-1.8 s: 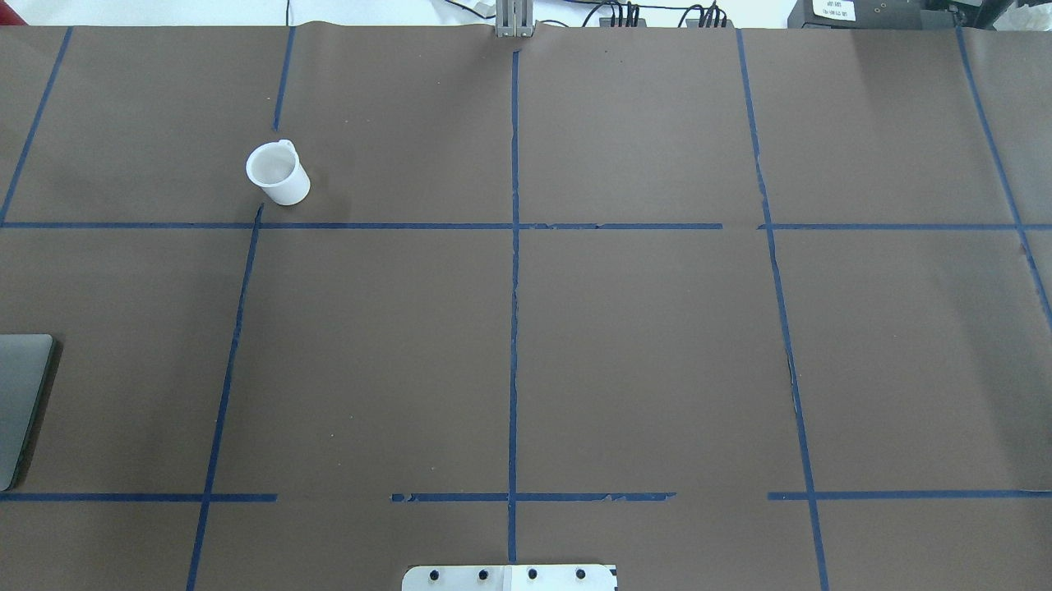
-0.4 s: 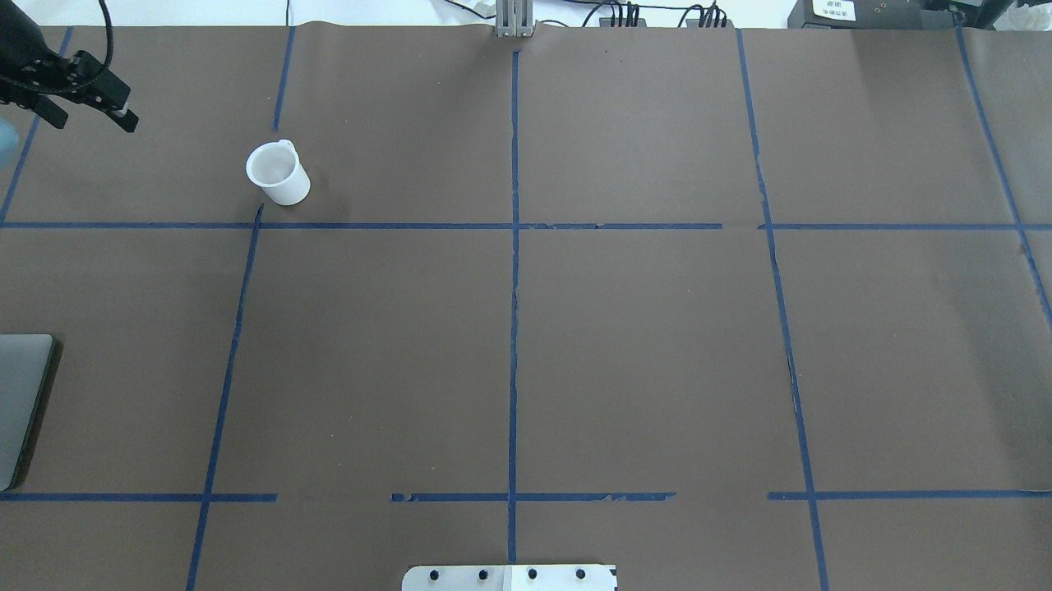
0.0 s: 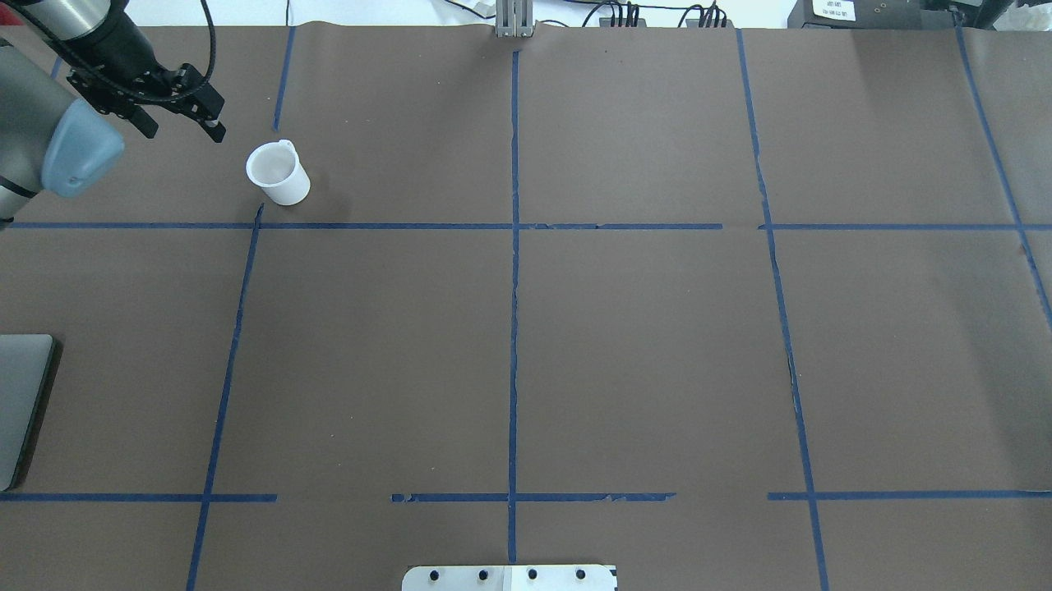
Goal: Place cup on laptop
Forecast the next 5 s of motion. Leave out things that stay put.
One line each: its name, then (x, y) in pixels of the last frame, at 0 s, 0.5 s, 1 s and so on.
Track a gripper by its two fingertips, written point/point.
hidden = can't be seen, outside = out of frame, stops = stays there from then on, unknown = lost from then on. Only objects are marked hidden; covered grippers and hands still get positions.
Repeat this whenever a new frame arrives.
white cup with handle: (278, 172) (278, 172) (278, 172) (278, 173) (278, 174) (277, 170) (251, 150) (158, 146) (54, 198) hidden hidden
black robot gripper: (151, 135)/(219, 140) (191, 127)/(258, 129) (230, 129)/(293, 131) (250, 137)/(298, 139) (266, 146)/(297, 147) (276, 146)/(294, 148) (249, 124)/(265, 126) (153, 117)/(170, 119) (48, 167)/(64, 169) outside outside

